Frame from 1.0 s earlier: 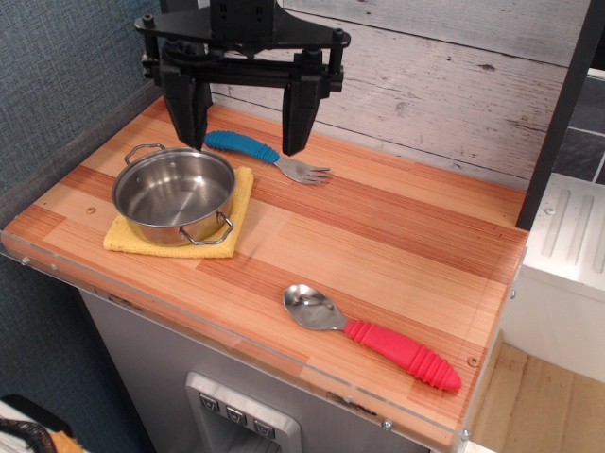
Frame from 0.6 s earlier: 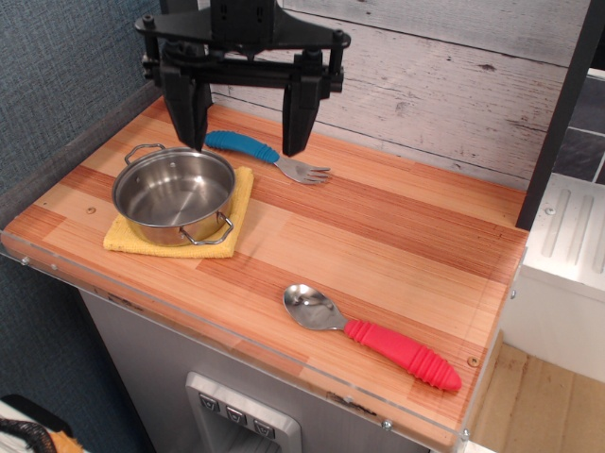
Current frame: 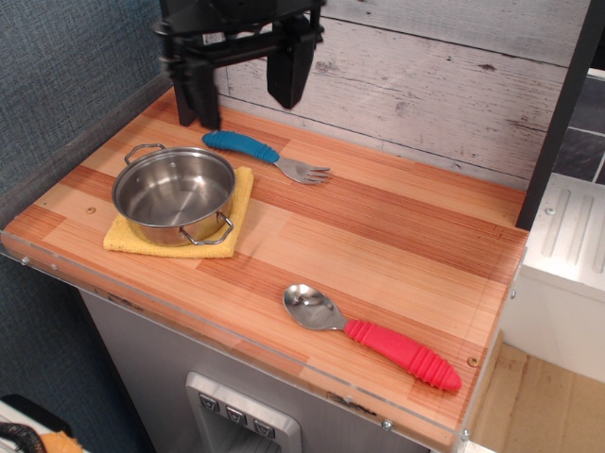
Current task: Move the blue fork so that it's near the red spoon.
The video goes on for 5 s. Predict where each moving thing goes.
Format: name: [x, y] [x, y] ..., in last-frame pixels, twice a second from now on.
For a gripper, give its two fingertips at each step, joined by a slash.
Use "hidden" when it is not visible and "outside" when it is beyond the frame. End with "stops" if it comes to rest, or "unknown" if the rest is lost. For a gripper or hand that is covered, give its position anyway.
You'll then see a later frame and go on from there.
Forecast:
blue-handled fork: [267, 157] [267, 157] [267, 157] [267, 157] [267, 157] [267, 157] [268, 151] [264, 115] [288, 108] [343, 145] [390, 179]
black robot gripper: [214, 129]/[286, 108] [223, 119]/[263, 82] [233, 114]/[260, 79] [234, 135]/[260, 102] [235, 157]/[261, 125] [240, 165]/[264, 136] [246, 160]/[259, 143] [240, 126]/[254, 108] [262, 115]/[280, 99] [314, 148]/[339, 136] [362, 176]/[394, 170]

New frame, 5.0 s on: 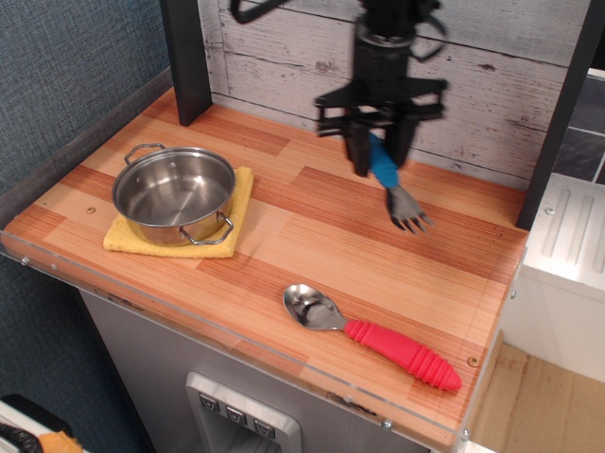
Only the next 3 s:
blue-handled fork: [390, 179] [418, 204] [438, 235] [433, 253] [429, 257] stops
black robot gripper: [362, 176]/[394, 170] [392, 201]/[429, 198] [414, 226]/[452, 226] [409, 245]/[446, 243] [392, 249]/[454, 245] [375, 189]/[444, 179] [321, 136]/[394, 124]

